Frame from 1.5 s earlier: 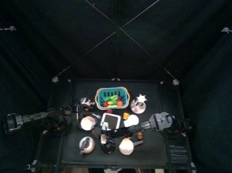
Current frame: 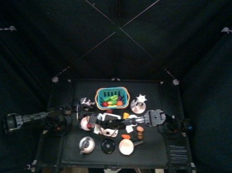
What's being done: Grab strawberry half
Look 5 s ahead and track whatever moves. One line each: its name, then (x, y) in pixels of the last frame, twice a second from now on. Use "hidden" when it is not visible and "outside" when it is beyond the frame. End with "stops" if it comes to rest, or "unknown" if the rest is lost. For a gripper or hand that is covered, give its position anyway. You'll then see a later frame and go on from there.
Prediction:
teal basket of toy vegetables: (112, 98) (112, 98) (112, 98) (112, 98) (112, 96) (112, 92) (113, 90) stops
robot's left gripper: (91, 111) (91, 115) (92, 116) (96, 115) (100, 114) (105, 114) (107, 110) (108, 110) (110, 110) stops
robot's right gripper: (90, 124) (101, 121) (110, 120) (113, 113) (113, 107) (113, 103) (114, 101) (118, 104) (126, 108) (128, 110) (128, 110)

